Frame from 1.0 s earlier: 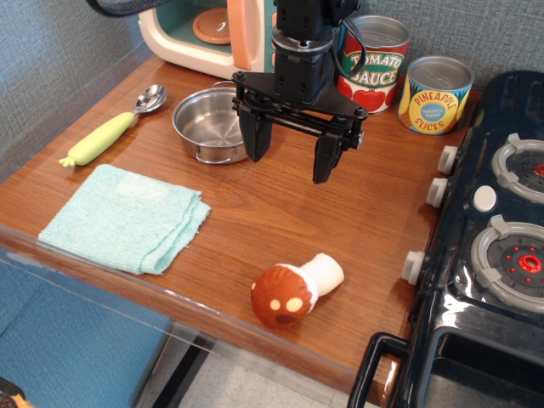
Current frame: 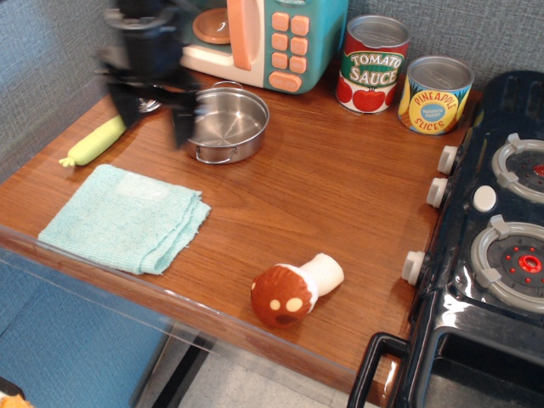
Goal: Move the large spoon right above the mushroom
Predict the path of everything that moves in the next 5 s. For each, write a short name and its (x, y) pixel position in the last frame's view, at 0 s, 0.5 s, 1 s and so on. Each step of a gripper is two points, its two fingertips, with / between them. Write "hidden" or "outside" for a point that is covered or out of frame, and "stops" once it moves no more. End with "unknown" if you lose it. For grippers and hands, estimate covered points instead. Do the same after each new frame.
spoon with yellow-green handle: (113, 127) (113, 127) (116, 127) (109, 125) (128, 113) (186, 88) (297, 154) (361, 207) (368, 212) stops
plush mushroom: (295, 290) (295, 290) (295, 290) (295, 290) (295, 290) (295, 290) (295, 290) (292, 281) (287, 269) stops
black robot gripper: (130, 125)/(181, 147) (68, 119)/(110, 136) (68, 131)/(106, 145) (86, 136)/(113, 147) (114, 124)/(134, 133) (173, 96)/(197, 106) (280, 163)/(308, 174) (339, 220)/(367, 232) (335, 222)/(371, 240) (322, 180)/(383, 208) (317, 162)/(382, 190)

